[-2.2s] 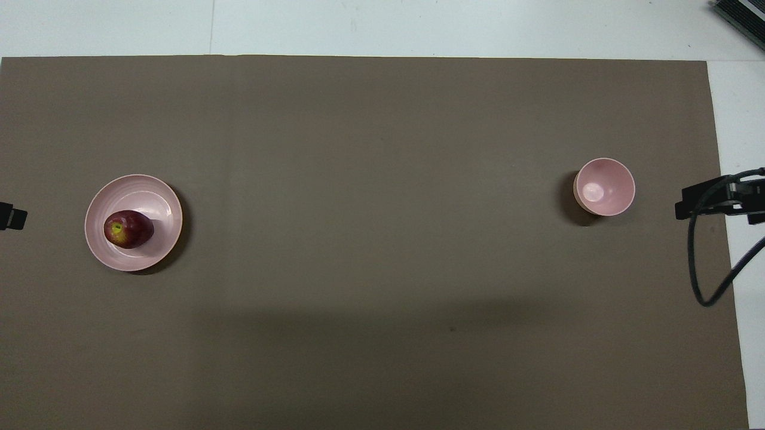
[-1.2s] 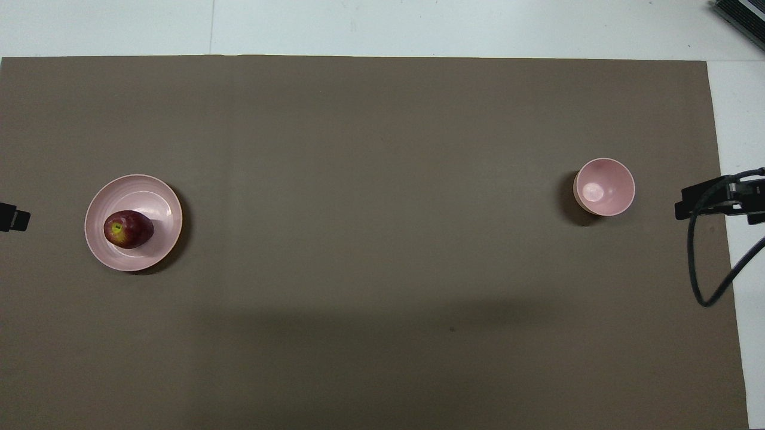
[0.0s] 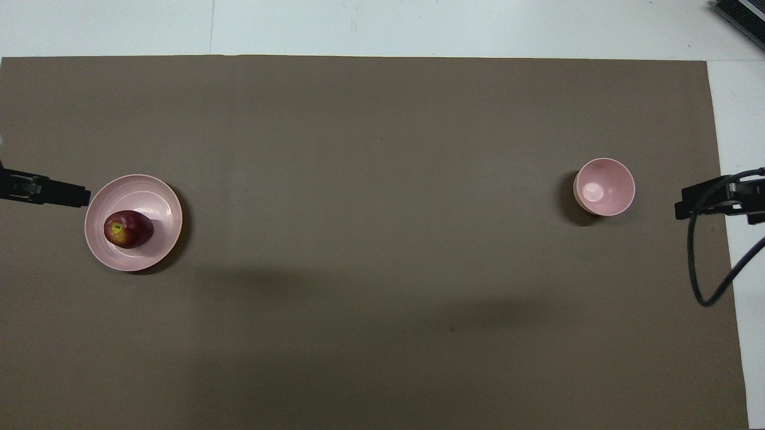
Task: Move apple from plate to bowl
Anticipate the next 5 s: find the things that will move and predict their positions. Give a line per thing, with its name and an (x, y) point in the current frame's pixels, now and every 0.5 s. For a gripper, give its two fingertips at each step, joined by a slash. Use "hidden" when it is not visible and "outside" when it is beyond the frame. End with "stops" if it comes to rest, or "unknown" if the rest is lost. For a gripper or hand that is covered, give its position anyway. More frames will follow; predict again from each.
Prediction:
red apple: (128, 228) (128, 228) (128, 228) (128, 228) (128, 228) (126, 230) (121, 221) (119, 212) (130, 208) (180, 214) (285, 233)
robot's left gripper: (101, 198)/(43, 189) (114, 195)/(61, 189) (113, 186)/(63, 183) (118, 187)/(71, 185) (138, 207)/(94, 207) (141, 218)/(107, 218) (139, 214)/(105, 213) (135, 196)/(99, 193) (185, 196)/(149, 190) (244, 203)/(211, 199) (299, 218)/(267, 214)

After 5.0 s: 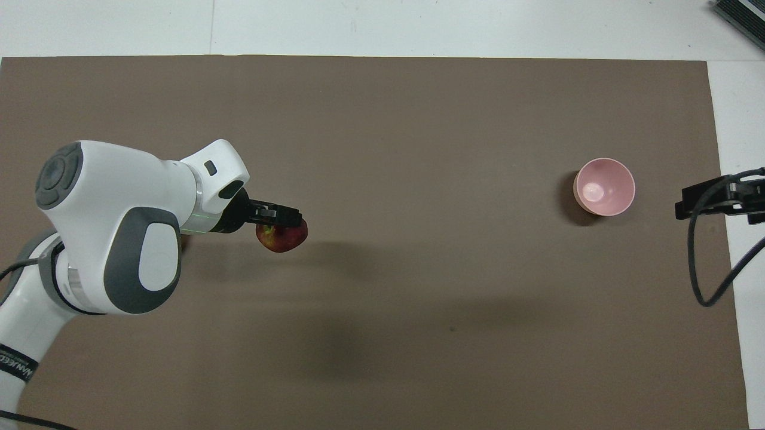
red apple: (281, 232) (328, 251) (350, 257) (383, 250) (392, 237) (384, 231) (378, 229) stops
robot's left gripper: (296, 217)/(264, 213) (346, 235)/(314, 233) (371, 247)/(337, 246) (403, 228)/(368, 231) (411, 217)/(377, 223) (395, 208)/(363, 218) (385, 205)/(354, 214) (382, 205)/(350, 215) (381, 205)/(349, 215) (383, 206)/(351, 216) (387, 208)/(355, 217)
robot's right gripper: (753, 217)/(684, 212) (753, 217)/(684, 212) (753, 217)/(684, 212) (753, 217)/(684, 212) (753, 218)/(684, 213) (746, 233)/(677, 227) (617, 263)/(565, 232) (506, 267)/(475, 220) (457, 263)/(439, 209) (424, 256)/(415, 200) (399, 255)/(393, 198)

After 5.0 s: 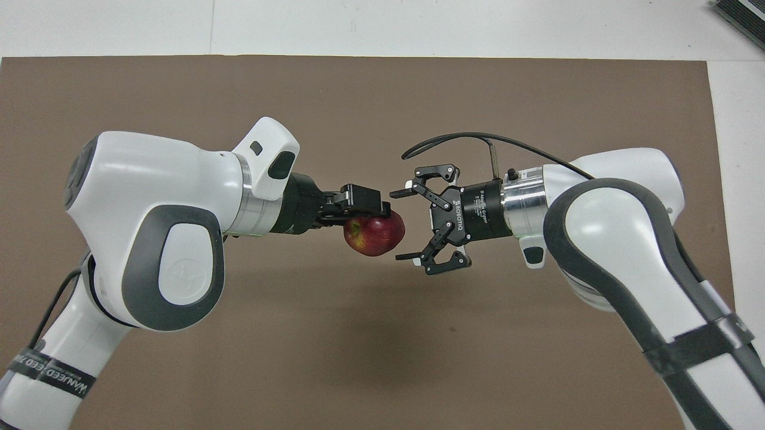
red apple: (374, 231) (377, 233) (377, 231) (375, 227) (375, 226) (393, 223) (431, 220) (484, 200) (573, 184) (610, 179) (599, 183)
robot's left gripper: (387, 208)/(354, 217) (391, 209)/(358, 218) (389, 205)/(356, 214) (389, 205)/(357, 214) (395, 205)/(354, 214) (387, 209)/(338, 211) (336, 189)/(283, 185) (248, 171)/(191, 159) (173, 183)/(110, 169) (131, 193)/(63, 177) (74, 189)/(4, 178)
robot's right gripper: (399, 255)/(393, 198) (388, 254)/(384, 197) (384, 249)/(381, 205) (384, 248)/(381, 205) (384, 248)/(381, 205) (394, 243)/(391, 202) (445, 238)/(437, 202) (505, 208)/(485, 179) (602, 183)/(572, 164) (638, 178)/(607, 162) (627, 181)/(589, 162)

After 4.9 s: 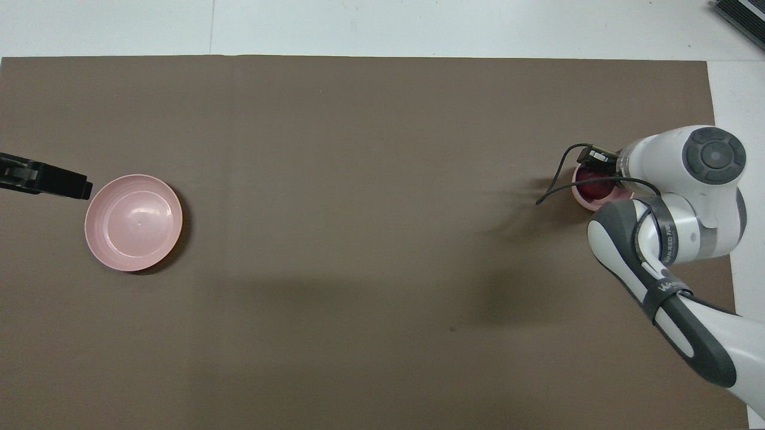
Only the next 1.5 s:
robot's left gripper: (87, 190)/(17, 177) (60, 196)/outside (50, 204)/outside (52, 204)/outside
robot's right gripper: (622, 179)/(590, 163) (659, 185)/(607, 172) (729, 213)/(662, 209) (755, 235)/(683, 229)

